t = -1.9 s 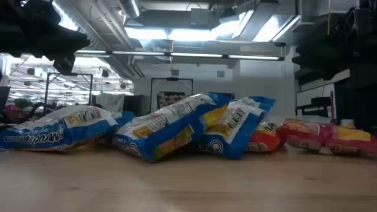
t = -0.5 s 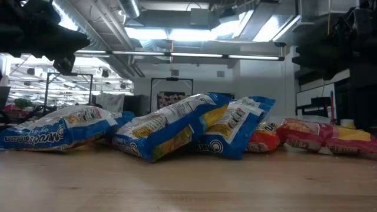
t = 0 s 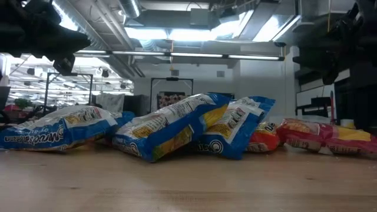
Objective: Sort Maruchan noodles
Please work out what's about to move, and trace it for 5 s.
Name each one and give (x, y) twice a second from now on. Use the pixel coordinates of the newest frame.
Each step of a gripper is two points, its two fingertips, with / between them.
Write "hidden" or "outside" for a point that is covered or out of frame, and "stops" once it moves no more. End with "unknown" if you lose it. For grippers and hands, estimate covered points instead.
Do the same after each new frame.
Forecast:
red and yellow noodle packet: (330, 138) (330, 138) (330, 138) (330, 138) (336, 138) (334, 139) (332, 139) (333, 139) (334, 139) (334, 138) (324, 126)
robot's left gripper: (89, 43)/(88, 40) (92, 29)/(90, 25) (97, 40)/(97, 36) (98, 41)/(97, 37) (98, 42)/(97, 39) (98, 42)/(97, 39) (98, 42)/(97, 39) (98, 47)/(98, 44) stops
robot's right gripper: (296, 48)/(293, 61) (304, 52)/(297, 64) (308, 107)/(310, 111) (335, 132)/(333, 138) outside/(375, 148) (362, 132)/(360, 145) (311, 108)/(327, 127) (305, 118)/(322, 136) (312, 135)/(328, 147) (322, 146)/(323, 146) (298, 112)/(298, 112)

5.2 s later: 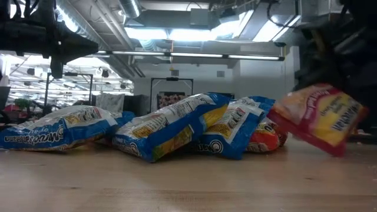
red and yellow noodle packet: (318, 118) (287, 90) (292, 118) (293, 124) (293, 124) (293, 125) (293, 125) (295, 124) (298, 123) (296, 103) (294, 84)
robot's right gripper: (290, 91)/(290, 91) (274, 51)/(274, 51) (282, 47)/(282, 47) (273, 68)/(278, 71) (268, 116)/(269, 110) (263, 106)/(261, 102) (264, 106)/(260, 108) (269, 118)/(264, 119) (272, 119)/(270, 120) (265, 105)/(264, 105) (259, 76)/(259, 77)

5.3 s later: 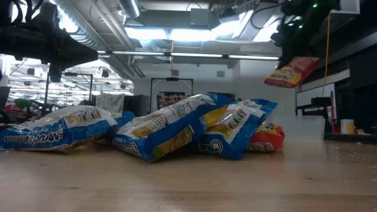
red and yellow noodle packet: (293, 72) (294, 85) (298, 97) (303, 111) (306, 123) (299, 126) (293, 129) stops
robot's right gripper: (281, 68)/(283, 69) (287, 82)/(289, 83) (292, 93)/(294, 93) (295, 106)/(297, 105) (297, 115)/(308, 112) (283, 119)/(295, 117) (250, 92)/(258, 96) (244, 86)/(243, 90) (249, 121)/(247, 123) (247, 130)/(247, 139) (245, 129)/(245, 141)

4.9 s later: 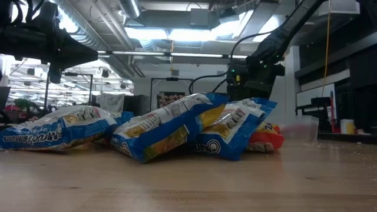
red and white noodle packet: hidden hidden hidden (247, 117) (261, 118) (271, 117) (271, 130) (271, 133) stops
robot's right gripper: (244, 130)/(244, 141) (245, 130)/(244, 135) (245, 131)/(245, 132) (247, 123)/(247, 123) (250, 103)/(250, 103) (264, 87)/(264, 87) (270, 81)/(270, 82) (265, 122)/(252, 112) (243, 121)/(239, 119) (248, 141)/(243, 137) (244, 139)/(244, 139)

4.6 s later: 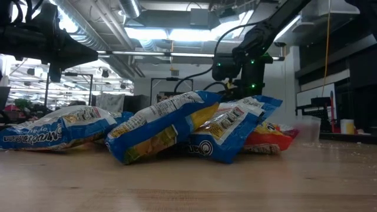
red and white noodle packet: (272, 134) (272, 133) (253, 125) (255, 102) (266, 86) (286, 96) (299, 113) (302, 116) stops
robot's right gripper: (247, 141)/(243, 137) (244, 139)/(244, 139) (232, 114)/(232, 114) (236, 83)/(236, 83) (257, 65)/(257, 65) (278, 69)/(278, 69) (282, 73)/(282, 73) (299, 90)/(299, 85) (320, 102)/(318, 94) (316, 111)/(315, 104) (317, 107)/(317, 107)

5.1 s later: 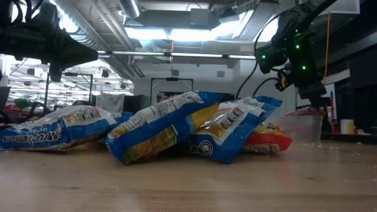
red and yellow noodle packet: (296, 130) (296, 130) (296, 130) (296, 130) (295, 129) (284, 128) (279, 128) stops
red and white noodle packet: (302, 116) (302, 116) (302, 116) (302, 116) (301, 117) (288, 116) (283, 115) stops
translucent plastic container: (296, 128) (296, 128) (296, 128) (296, 128) (295, 128) (283, 127) (279, 127) stops
robot's right gripper: (315, 106)/(315, 106) (302, 95)/(302, 94) (302, 97)/(313, 87) (300, 101)/(313, 93) (306, 114)/(319, 109) (287, 111)/(298, 108) (283, 107)/(292, 106) (299, 91)/(302, 90) (295, 94)/(292, 88) (295, 106)/(290, 99) (296, 109)/(291, 102)

